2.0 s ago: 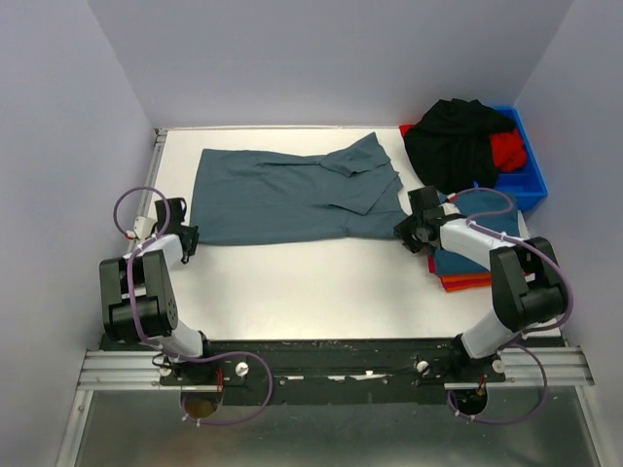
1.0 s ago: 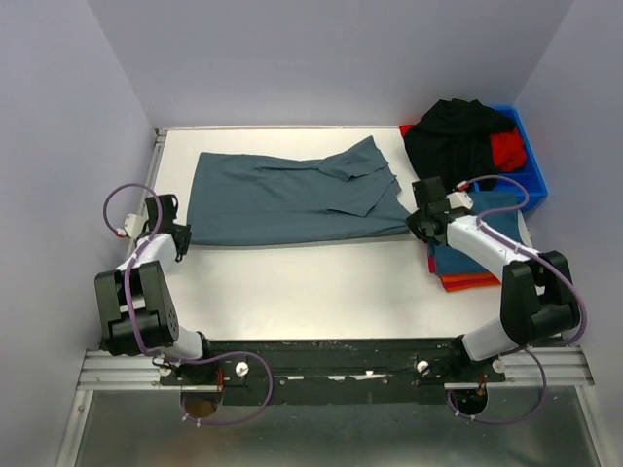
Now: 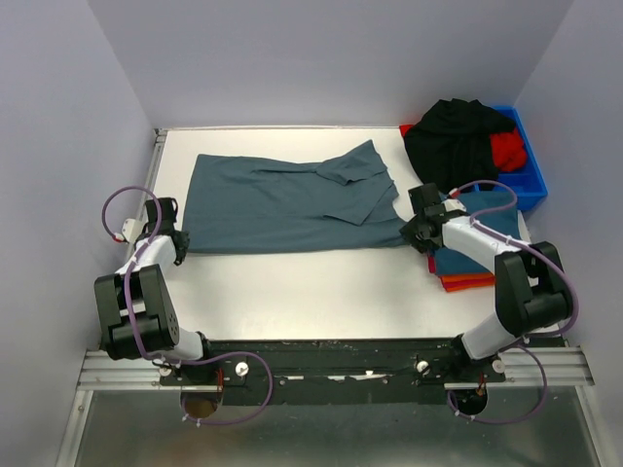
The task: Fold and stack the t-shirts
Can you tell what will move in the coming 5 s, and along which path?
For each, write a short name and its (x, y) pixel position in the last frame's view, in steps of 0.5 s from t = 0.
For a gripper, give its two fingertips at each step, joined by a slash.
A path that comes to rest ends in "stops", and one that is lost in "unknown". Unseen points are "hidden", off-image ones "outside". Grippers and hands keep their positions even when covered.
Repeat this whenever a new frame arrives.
grey-blue t-shirt: (294, 204) (300, 197) (307, 189) (313, 182) (296, 166) (297, 124) (291, 163) (300, 205) (304, 222) stops
robot's left gripper: (182, 247)/(182, 247) (181, 247)/(181, 247) (171, 210)/(171, 210) (110, 133)/(110, 133) (140, 132)/(140, 132) (134, 70)/(134, 70) (189, 227)/(189, 227) (186, 272)/(186, 272) (169, 275)/(180, 250) (171, 217)/(184, 195) (176, 186)/(189, 166)
robot's right gripper: (406, 235)/(414, 244) (407, 241)/(407, 241) (418, 180)/(418, 180) (484, 130)/(484, 130) (445, 100)/(445, 100) (468, 44)/(468, 44) (417, 210)/(417, 210) (418, 252)/(418, 252) (416, 247)/(428, 259) (403, 171)/(414, 177) (389, 135)/(401, 140)

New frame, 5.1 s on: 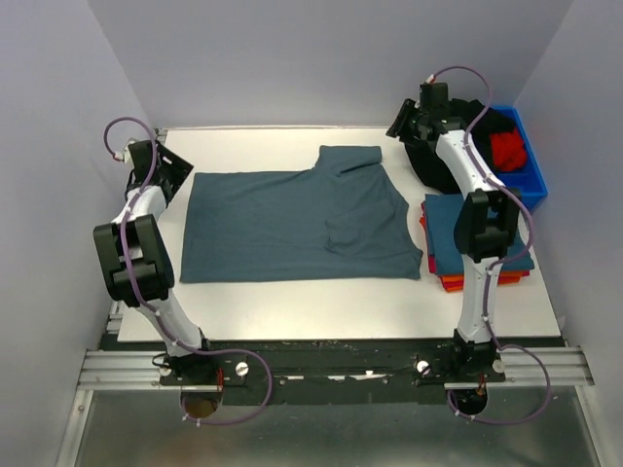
robot's left gripper: (177, 185)/(190, 166) (181, 181)/(194, 165) (182, 179)/(195, 164) (183, 179)/(195, 165) (186, 177)/(195, 166) (197, 175)/(201, 171) (197, 174)/(197, 174) (194, 172)/(194, 172) (189, 172)/(189, 172) stops
robot's right gripper: (388, 134)/(400, 139) (380, 151)/(390, 157) (373, 152)/(379, 157) (373, 157)/(373, 157) (373, 157)/(373, 157) (372, 157)/(372, 157) (373, 153)/(373, 153) (374, 151)/(374, 151) (375, 149)/(375, 149) (378, 146)/(378, 146) (377, 141)/(377, 141)

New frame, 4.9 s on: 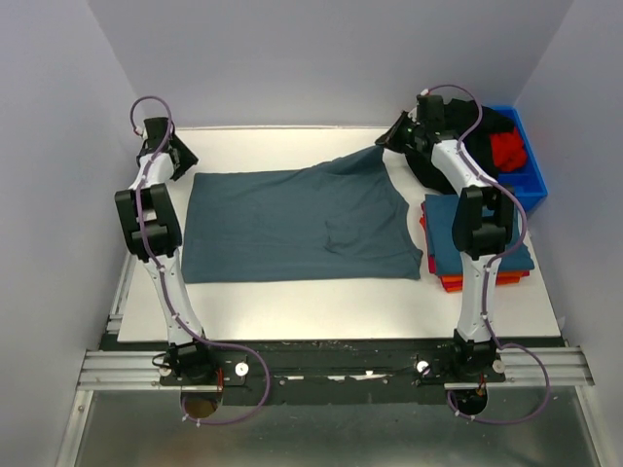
robot's left gripper: (183, 173)/(194, 163) (192, 173)/(203, 166) (190, 177)/(197, 173) (194, 174)/(194, 174) (194, 177)/(194, 177) (188, 178)/(198, 172) (190, 177)/(199, 171) (196, 176)/(196, 176) (194, 181)/(194, 181) (188, 175)/(188, 175) (180, 180)/(180, 180)
robot's right gripper: (377, 143)/(377, 143) (376, 142)/(376, 142) (376, 142)/(376, 142) (378, 141)/(378, 141) (378, 141)/(378, 141) (378, 142)/(378, 142) (378, 142)/(378, 142) (378, 142)/(378, 142) (380, 142)/(380, 142) (382, 151)/(382, 151) (383, 167)/(383, 167)

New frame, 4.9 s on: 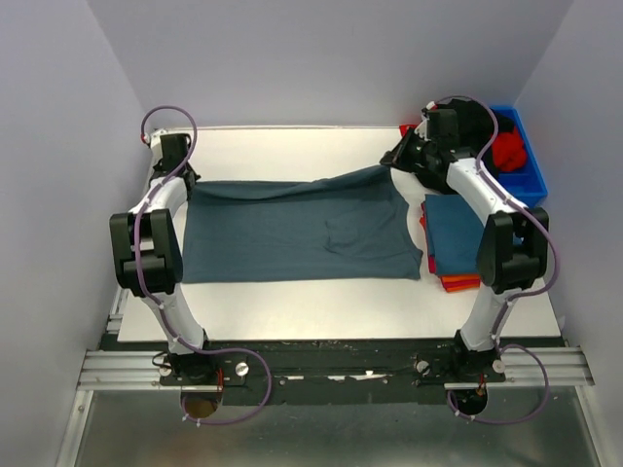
robot's left gripper: (182, 181)/(182, 181) (180, 189)/(180, 189) (176, 191)/(176, 191) (180, 211)/(180, 211) (173, 233)/(188, 220) (192, 209)/(198, 204) (257, 196)/(257, 196) (284, 204)/(284, 204) (286, 208)/(286, 208) (286, 207)/(286, 207) (290, 193)/(290, 193)
robot's right gripper: (382, 162)/(382, 162) (389, 177)/(389, 177) (392, 195)/(392, 195) (398, 216)/(398, 216) (392, 234)/(404, 240) (363, 196)/(370, 198) (351, 203)/(359, 205) (345, 211)/(345, 211) (341, 236)/(341, 236) (332, 269)/(342, 270) (375, 225)/(382, 228)

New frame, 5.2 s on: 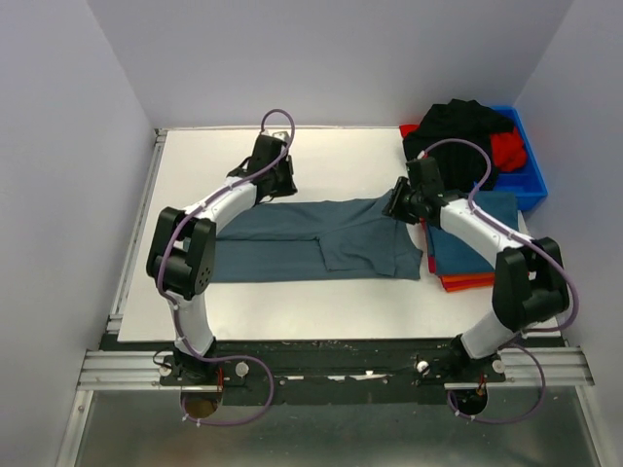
robot's left gripper: (296, 190)/(296, 190) (296, 205)/(296, 205) (292, 209)/(292, 209) (290, 209)/(290, 209) (286, 208)/(286, 208) (284, 209)/(284, 209) (282, 209)/(282, 209) (281, 208)/(281, 208) (271, 202)/(271, 202) (266, 217)/(266, 217) (255, 240)/(255, 240)
robot's right gripper: (385, 211)/(395, 215) (392, 204)/(400, 206) (388, 212)/(397, 215) (393, 214)/(394, 215) (399, 223)/(399, 223) (401, 207)/(409, 211) (398, 201)/(401, 202) (408, 204)/(411, 206) (391, 199)/(392, 199) (323, 228)/(323, 228) (321, 228)/(321, 228)

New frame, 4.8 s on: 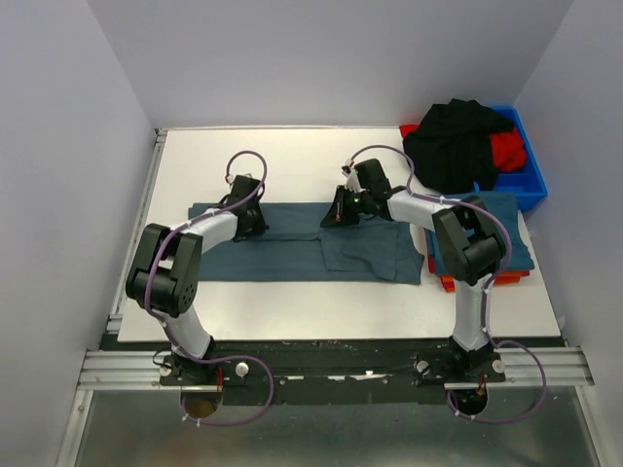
robot's left gripper: (262, 230)/(262, 230) (244, 247)/(244, 247) (217, 217)/(217, 217) (211, 236)/(211, 236) (201, 244)/(201, 244) (195, 218)/(195, 218) (191, 247)/(191, 247) (192, 253)/(192, 253) (189, 242)/(189, 242) (218, 225)/(218, 225) (216, 236)/(216, 236)
robot's right gripper: (321, 226)/(321, 226) (322, 228)/(322, 228) (307, 223)/(307, 223) (286, 238)/(286, 238) (288, 240)/(288, 240) (288, 240)/(288, 240) (289, 241)/(289, 241) (290, 241)/(290, 241) (305, 232)/(305, 232) (385, 224)/(385, 224) (387, 222)/(387, 222)

